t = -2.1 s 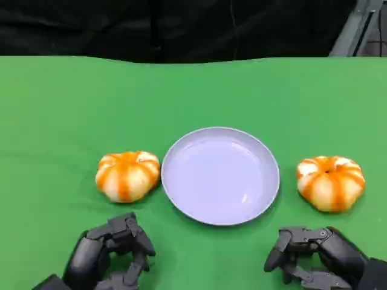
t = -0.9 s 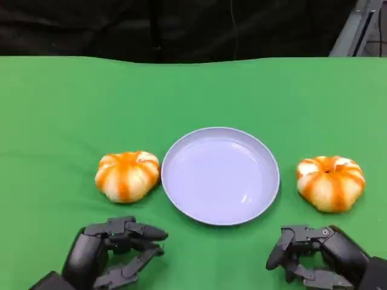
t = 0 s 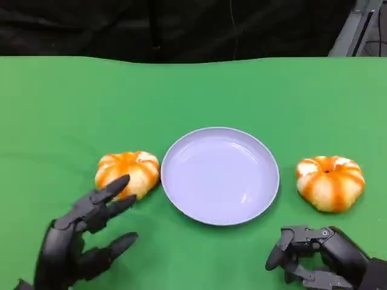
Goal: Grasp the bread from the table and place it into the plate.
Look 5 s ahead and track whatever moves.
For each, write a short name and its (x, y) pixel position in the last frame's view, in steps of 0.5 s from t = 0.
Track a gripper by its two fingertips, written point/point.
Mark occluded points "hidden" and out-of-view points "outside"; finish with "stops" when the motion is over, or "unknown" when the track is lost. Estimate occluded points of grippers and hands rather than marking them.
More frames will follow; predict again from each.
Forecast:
orange striped bread roll: (128, 176) (128, 176) (128, 176) (128, 176) (128, 176) (128, 176) (128, 176) (128, 176) (126, 173) (125, 171) (129, 162)
left gripper: (137, 234)/(129, 176) (134, 231)/(128, 162) (142, 214)/(143, 157) (142, 208)/(143, 152) (145, 209)/(145, 152) (146, 205)/(143, 152) (146, 204)/(144, 151) (140, 200)/(145, 153) (137, 198)/(142, 157) (135, 196)/(140, 161) (139, 188)/(143, 154)
right gripper: (284, 265)/(267, 269) (282, 265)/(265, 269) (281, 266)/(264, 269) (280, 266)/(263, 269) (280, 266)/(263, 269) (279, 266)/(262, 270) (279, 266)/(262, 269) (278, 265)/(261, 268) stops

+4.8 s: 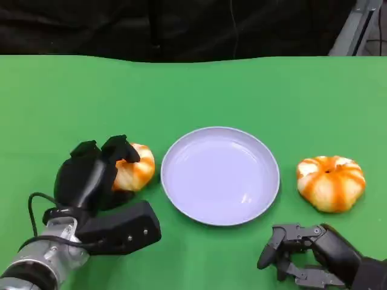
orange striped bread roll: (124, 169) (136, 151) (157, 137) (187, 137) (209, 141) (217, 152) (219, 170) (220, 177) (222, 179) (221, 181) (220, 183)
left gripper: (134, 194)/(139, 160) (145, 180)/(149, 145) (164, 169)/(168, 132) (192, 170)/(198, 132) (212, 173)/(220, 135) (217, 180)/(230, 145) (216, 191)/(234, 160) (217, 195)/(239, 165) (227, 197)/(241, 153) (232, 179)/(241, 135) (229, 159)/(235, 113)
right gripper: (276, 263)/(259, 268) (276, 264)/(259, 269) (276, 265)/(258, 270) (275, 266)/(257, 270) (273, 266)/(255, 270) (271, 265)/(253, 269) (268, 263)/(251, 267) stops

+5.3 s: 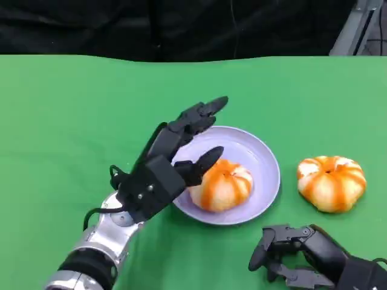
left gripper: (223, 148)/(227, 98) (202, 141)/(201, 84) (173, 139)/(169, 80) (144, 146)/(142, 89) (131, 165)/(131, 110) (125, 189)/(129, 135) (131, 214)/(140, 165) (135, 224)/(147, 181) (148, 239)/(156, 196) (156, 245)/(166, 221) (146, 244)/(161, 245)

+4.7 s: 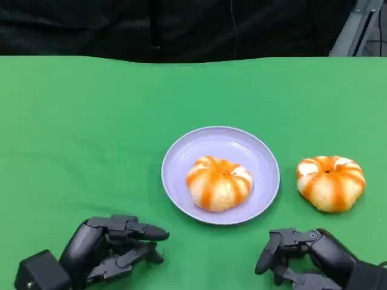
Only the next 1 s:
left gripper: (155, 244)/(169, 235) (140, 243)/(155, 252) (144, 248)/(158, 253)

